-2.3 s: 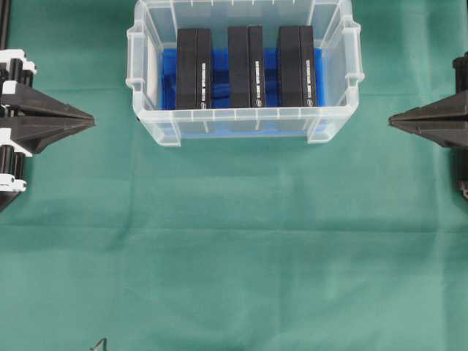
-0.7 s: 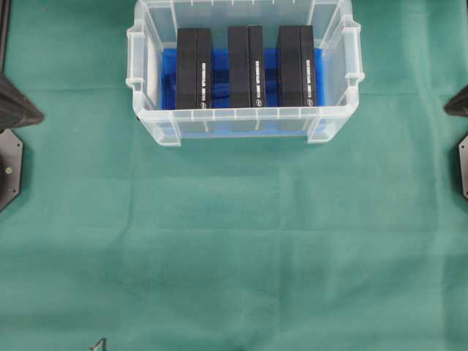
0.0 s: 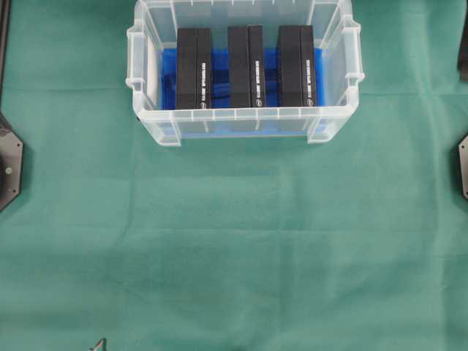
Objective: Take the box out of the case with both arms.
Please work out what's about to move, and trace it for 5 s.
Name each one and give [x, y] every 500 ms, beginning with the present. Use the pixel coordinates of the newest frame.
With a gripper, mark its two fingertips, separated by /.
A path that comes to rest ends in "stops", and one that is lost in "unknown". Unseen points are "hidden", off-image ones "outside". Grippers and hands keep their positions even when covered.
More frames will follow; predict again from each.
left gripper: outside outside outside outside outside [0, 70]/[27, 70] [0, 73]/[28, 73] [3, 70]/[45, 69] [40, 54]/[92, 56] [104, 39]/[156, 42] [138, 38]/[190, 43]
right gripper: outside outside outside outside outside [442, 35]/[467, 32] [443, 36]/[467, 33] [431, 37]/[467, 33] [377, 37]/[427, 34] [312, 42]/[362, 37] [288, 42]/[337, 38]

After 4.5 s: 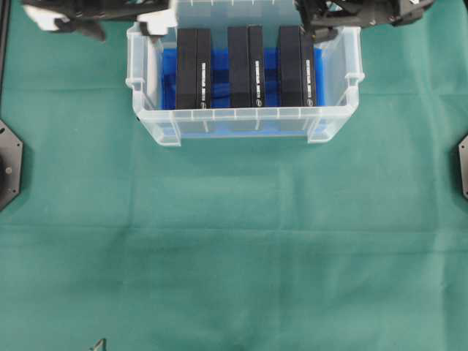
left gripper: [103, 39]/[155, 42] [138, 38]/[189, 43] [161, 39]/[211, 44] [167, 39]/[217, 45] [167, 39]/[216, 45] [167, 39]/[216, 45] [167, 39]/[216, 45] [166, 48]/[215, 54] [167, 58]/[214, 64] [169, 66]/[214, 71] [170, 70]/[214, 73]
right gripper: [313, 42]/[363, 37] [288, 42]/[337, 38] [277, 43]/[326, 39] [277, 44]/[326, 39] [277, 44]/[326, 39] [277, 44]/[326, 39] [277, 44]/[326, 39] [276, 56]/[324, 51] [275, 67]/[321, 62] [273, 74]/[318, 70] [273, 77]/[315, 73]

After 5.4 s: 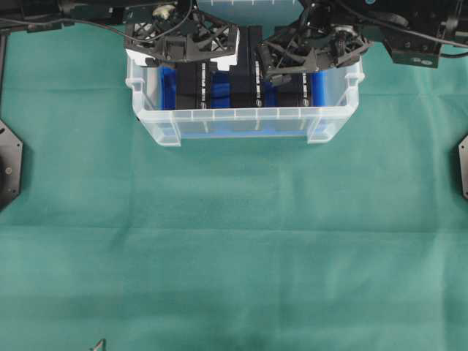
black cardboard box: [194, 79] [196, 79] [194, 79] [194, 79] [192, 78] [186, 70] [183, 52] [181, 37] [181, 35] [180, 32] [180, 30]
black cardboard box: [293, 77] [292, 77] [290, 76] [296, 74] [297, 73] [303, 64] [310, 37] [316, 15] [318, 15] stops
left gripper: [172, 71]/[214, 74] [177, 72]/[213, 74] [176, 74]/[211, 75] [176, 75]/[211, 76] [175, 74]/[210, 75] [167, 64]/[206, 67] [162, 38]/[207, 41] [158, 15]/[208, 20] [157, 12]/[208, 17] [156, 9]/[208, 14] [156, 6]/[208, 11]
right gripper: [273, 78]/[312, 75] [274, 77]/[310, 75] [272, 78]/[308, 76] [277, 77]/[314, 74] [279, 75]/[316, 72] [284, 64]/[323, 61] [288, 30]/[332, 27] [292, 4]/[340, 0] [293, 3]/[342, 0] stops

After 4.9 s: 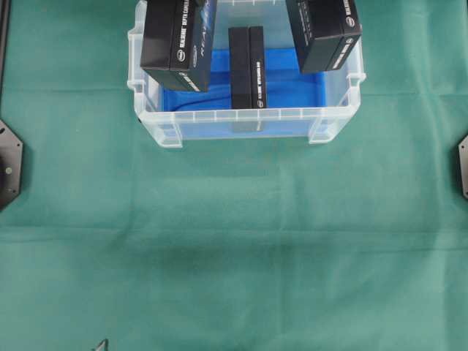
black cardboard box: [180, 30] [180, 30] [179, 29] [178, 28] [188, 70] [187, 155] [181, 199] [177, 223] [175, 228] [173, 231] [171, 231]
black cardboard box: [321, 16] [321, 16] [321, 17] [323, 21] [324, 63] [322, 132] [327, 179] [334, 211] [334, 215] [334, 217] [330, 218]
left gripper: [156, 6]/[208, 11] [155, 6]/[208, 11] [155, 5]/[208, 10] [154, 4]/[207, 9] [163, 52]/[215, 58] [161, 147]/[214, 152] [155, 194]/[209, 200] [151, 221]/[204, 228] [149, 226]/[203, 233] [147, 230]/[201, 236] [146, 230]/[199, 236]
right gripper: [295, 3]/[345, 0] [295, 3]/[345, 0] [295, 4]/[345, 0] [298, 8]/[347, 1] [298, 53]/[349, 45] [295, 134]/[347, 125] [300, 191]/[353, 181] [307, 231]/[360, 222] [307, 235]/[361, 227] [307, 239]/[360, 230] [304, 240]/[356, 231]

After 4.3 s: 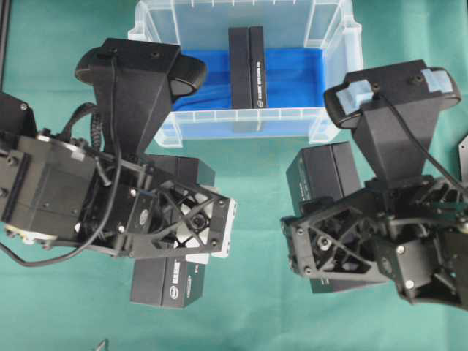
black cardboard box: [173, 231] [172, 231] [170, 231] [172, 233] [176, 236] [185, 243] [198, 252] [203, 255] [207, 256] [211, 257] [211, 257]
black cardboard box: [335, 217] [332, 217] [328, 218] [317, 225] [302, 237] [294, 244] [290, 247] [289, 250] [288, 252] stops
left gripper: [148, 230]/[202, 236] [146, 230]/[200, 236] [145, 230]/[198, 236] [149, 232]/[197, 238] [157, 236]/[198, 240] [167, 242]/[206, 245] [178, 250]/[218, 253] [177, 250]/[220, 254] [174, 247]/[220, 254] [170, 245]/[219, 254] [161, 231]/[215, 240]
right gripper: [308, 238]/[361, 230] [305, 239]/[358, 231] [302, 240]/[354, 232] [294, 245]/[341, 238] [282, 251]/[323, 246] [275, 256]/[314, 251] [272, 259]/[311, 253] [272, 259]/[314, 252] [272, 257]/[318, 251] [272, 256]/[322, 249] [278, 248]/[333, 240]

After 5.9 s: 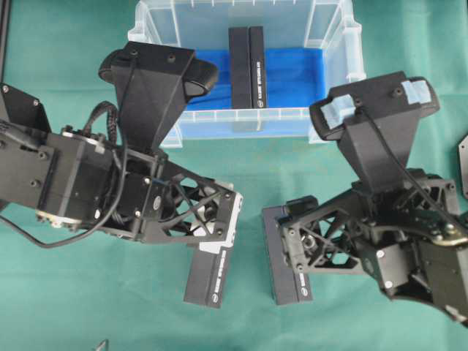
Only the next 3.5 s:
left gripper: [156, 214]/[214, 223] [97, 210]/[156, 219] [40, 208]/[93, 215] [15, 208]/[66, 214] [21, 189]/[73, 195] [28, 121]/[79, 127] [35, 77]/[86, 82] [35, 75]/[86, 80]
right gripper: [285, 238]/[344, 230] [350, 232]/[407, 224] [409, 220]/[452, 214] [433, 214]/[467, 209] [425, 190]/[467, 184] [419, 106]/[467, 100] [423, 59]/[467, 53] [423, 59]/[467, 53]

